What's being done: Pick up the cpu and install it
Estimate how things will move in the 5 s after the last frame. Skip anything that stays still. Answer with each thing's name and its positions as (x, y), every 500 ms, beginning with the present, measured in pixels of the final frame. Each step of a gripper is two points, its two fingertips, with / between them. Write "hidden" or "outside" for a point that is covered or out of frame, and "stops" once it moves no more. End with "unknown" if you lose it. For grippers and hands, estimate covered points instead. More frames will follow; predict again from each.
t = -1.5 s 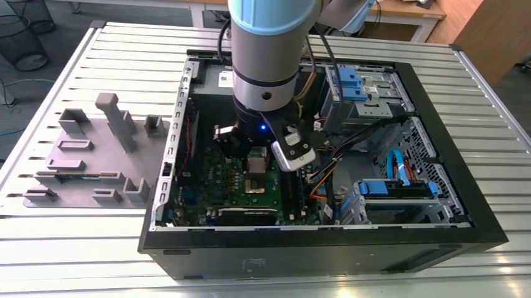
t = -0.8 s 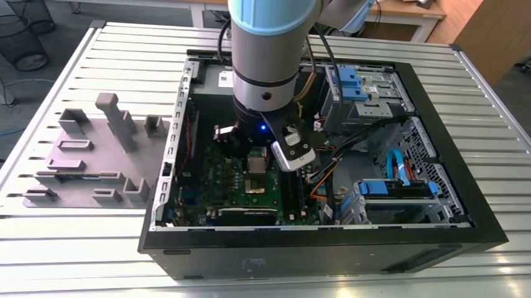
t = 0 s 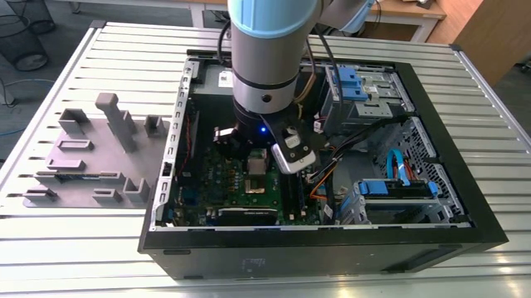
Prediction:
square silver CPU: (257, 166) (257, 170) (256, 174) (256, 176) (256, 177) (256, 176) (255, 176) stops
gripper: (271, 174)/(250, 174) (271, 178)/(250, 179) (271, 182)/(250, 183) (271, 184)/(250, 185) (270, 185)/(250, 186) (271, 184)/(250, 185) (270, 184)/(250, 185) (269, 184)/(249, 185) stops

